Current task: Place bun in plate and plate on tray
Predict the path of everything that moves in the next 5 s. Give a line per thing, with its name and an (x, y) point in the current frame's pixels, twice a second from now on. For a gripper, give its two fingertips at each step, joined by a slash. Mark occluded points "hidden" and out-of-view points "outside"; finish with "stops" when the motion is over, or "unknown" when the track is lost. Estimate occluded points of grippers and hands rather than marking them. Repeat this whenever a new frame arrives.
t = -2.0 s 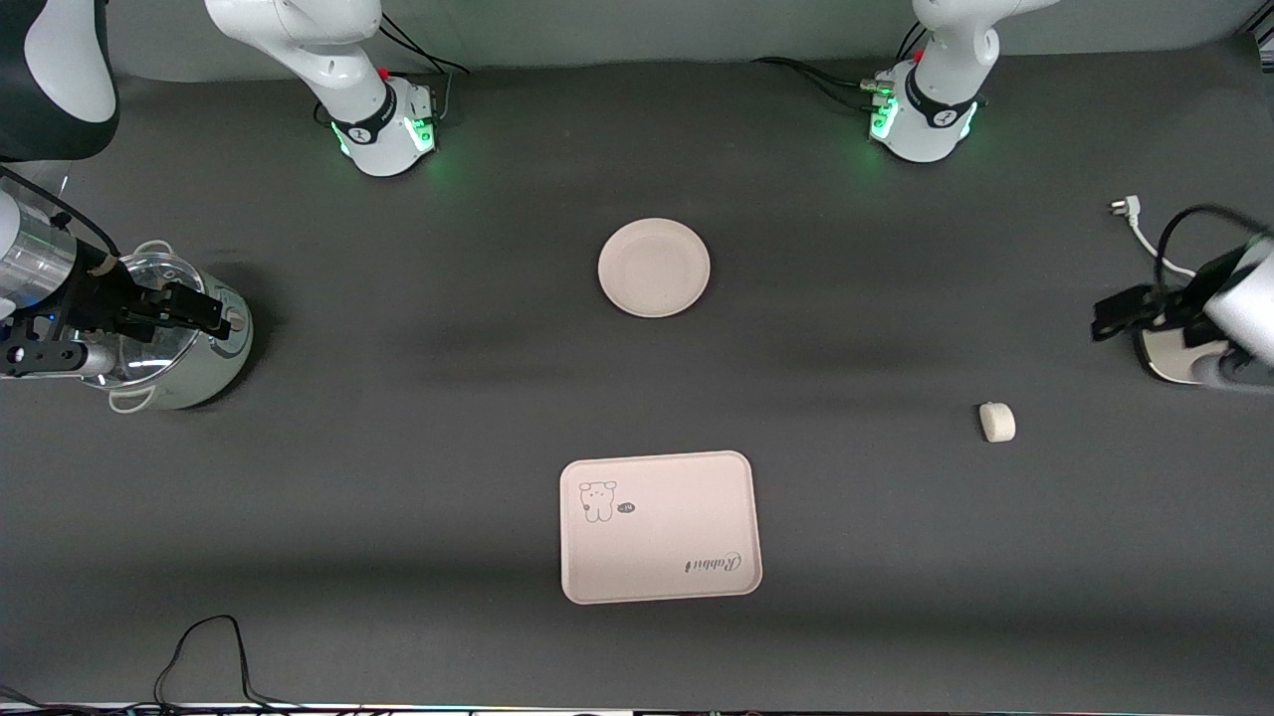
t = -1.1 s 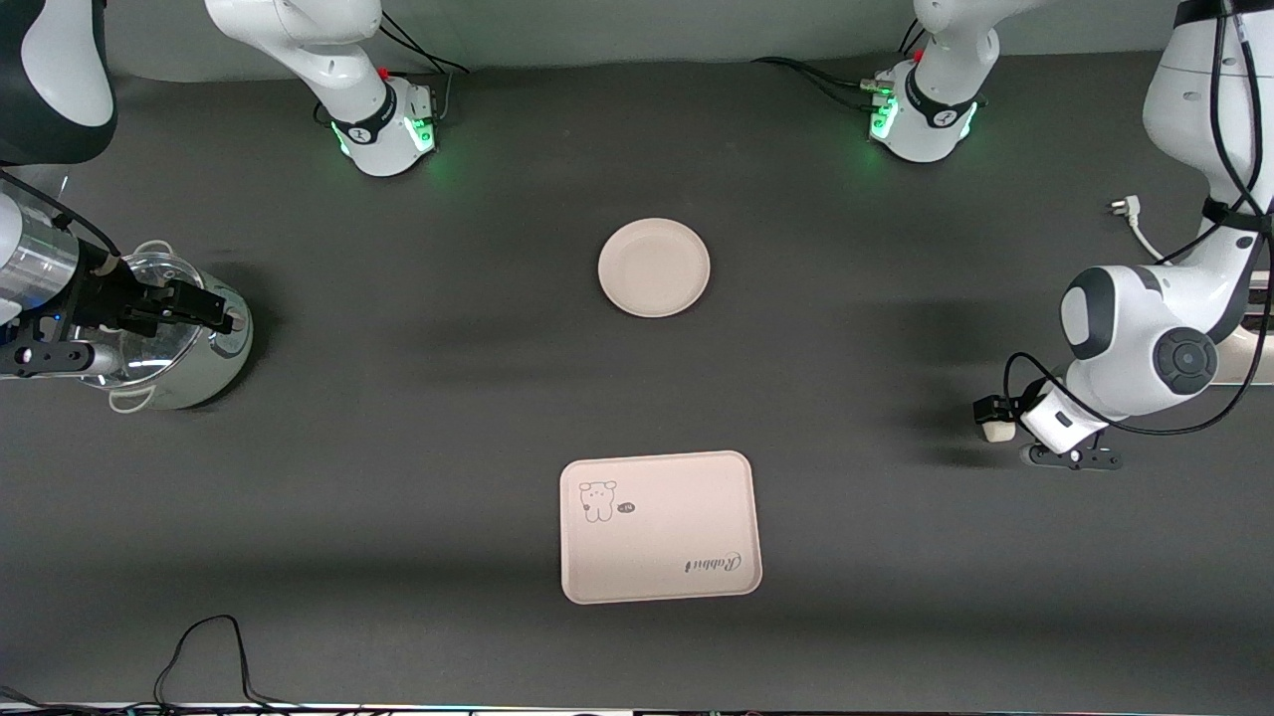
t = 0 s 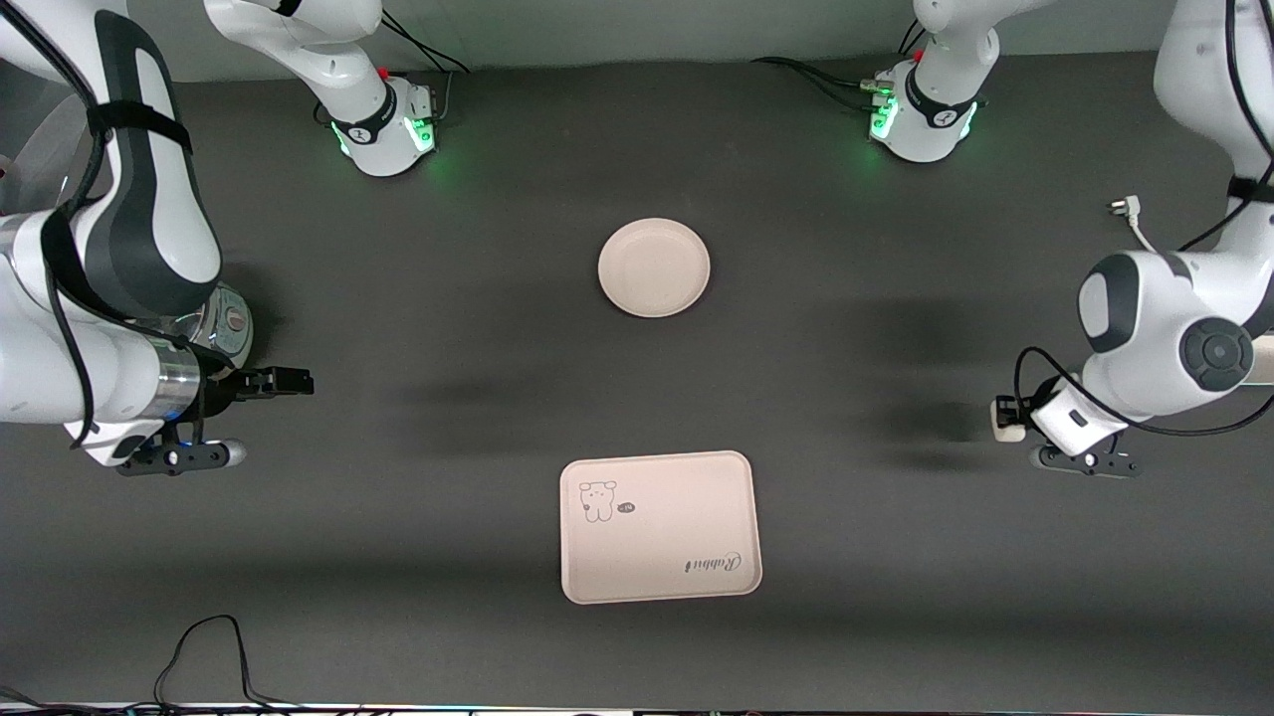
small white bun: (1007, 420) hidden (663, 251) (660, 262) stops
robot's left gripper: (1000, 422)/(1019, 424) (827, 340)/(849, 343) (655, 248)/(677, 250) (655, 260)/(675, 260) (637, 258)/(676, 257) (634, 280)/(686, 279) (655, 340)/(714, 343) (712, 367)/(776, 376) (845, 366)/(917, 377) (992, 363)/(1073, 381) (1061, 296)/(1147, 313)
robot's right gripper: (246, 392)/(308, 387) (301, 391)/(354, 385) (318, 381)/(369, 375) (315, 371)/(364, 367) (344, 362)/(385, 363) (387, 338)/(423, 340) (430, 321)/(463, 324) (472, 312)/(505, 316) (543, 286)/(576, 292) (567, 268)/(601, 273) (572, 260)/(609, 264)

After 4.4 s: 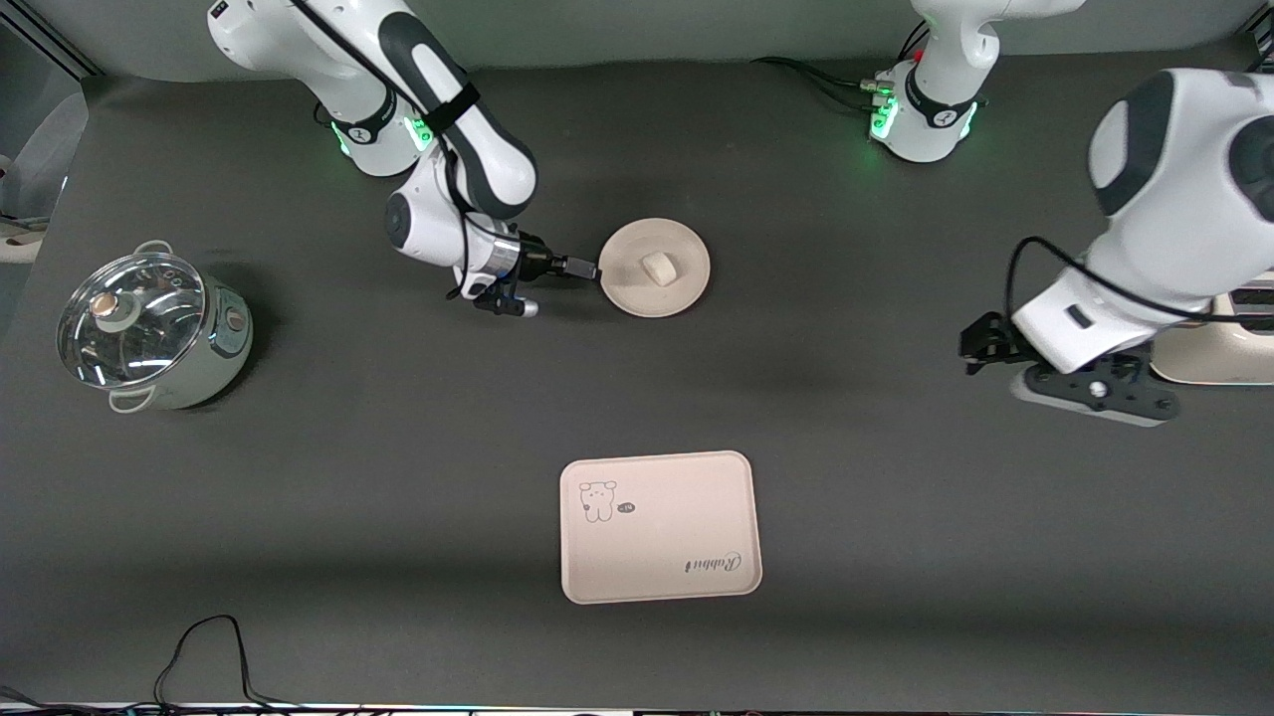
small white bun: (659, 268) (659, 268) (659, 268) (662, 272) (667, 281) (660, 292) (635, 309) (613, 364) (627, 458) (649, 516) (656, 533)
round beige plate: (653, 266) (653, 266) (653, 266) (656, 270) (661, 279) (654, 289) (625, 303) (601, 348) (613, 434) (634, 490) (642, 508)
robot's left gripper: (968, 369)/(1048, 385) (1055, 309)/(1141, 328) (1059, 291)/(1142, 308) (1059, 290)/(1141, 306) (1107, 296)/(1191, 306) (1122, 290)/(1210, 299) (1104, 297)/(1190, 308) (1078, 319)/(1159, 332) (1094, 317)/(1180, 330) (1117, 298)/(1208, 311) (1127, 306)/(1218, 318)
robot's right gripper: (562, 272)/(597, 277) (573, 259)/(609, 263) (587, 258)/(620, 263) (599, 264)/(622, 267) (615, 267)/(620, 267) (612, 277)/(615, 278) (570, 291)/(574, 291) (517, 334)/(521, 334) (564, 414)/(568, 415) (581, 480)/(585, 481) (599, 495)/(603, 496)

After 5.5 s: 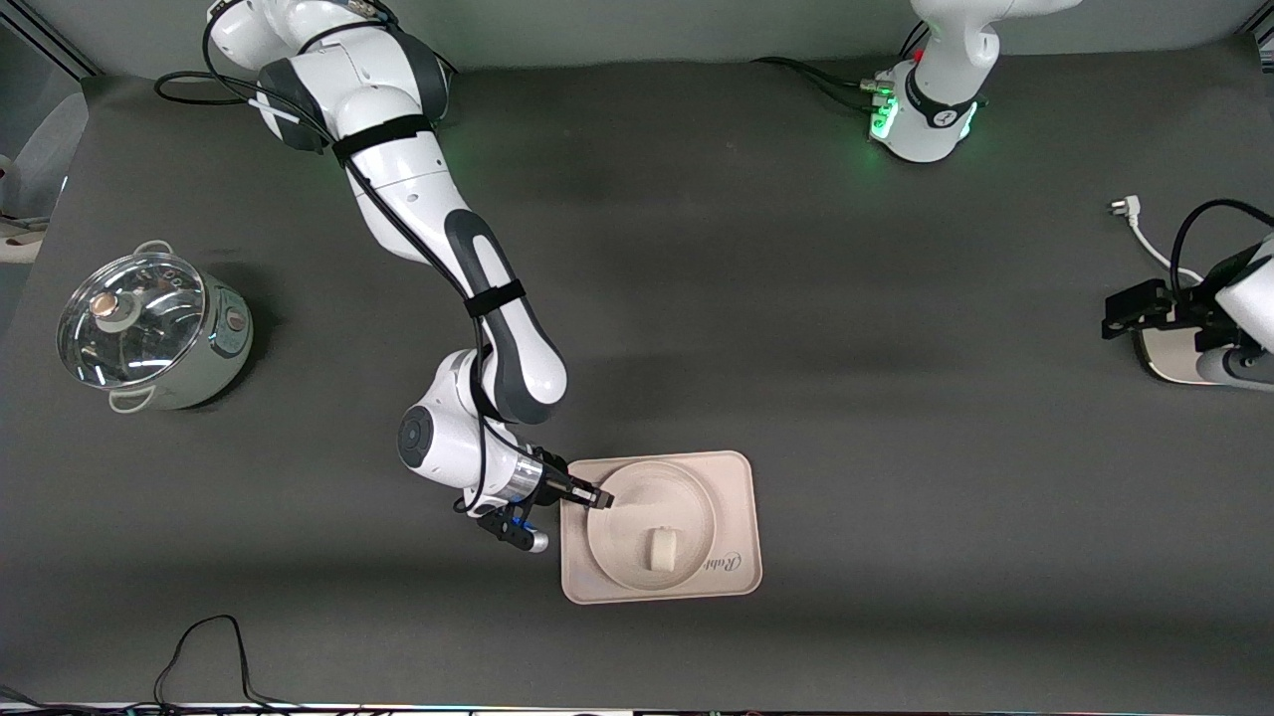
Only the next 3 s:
robot's left gripper: (1108, 332)/(1195, 344) (1122, 342)/(1213, 354) (1121, 342)/(1212, 354) (1123, 339)/(1214, 351) (1127, 319)/(1218, 331) stops
robot's right gripper: (595, 497)/(608, 502) (557, 493)/(602, 503) (386, 466)/(447, 461) (246, 410)/(314, 404) (171, 390)/(242, 386) (168, 360)/(235, 353) (159, 334)/(230, 329)

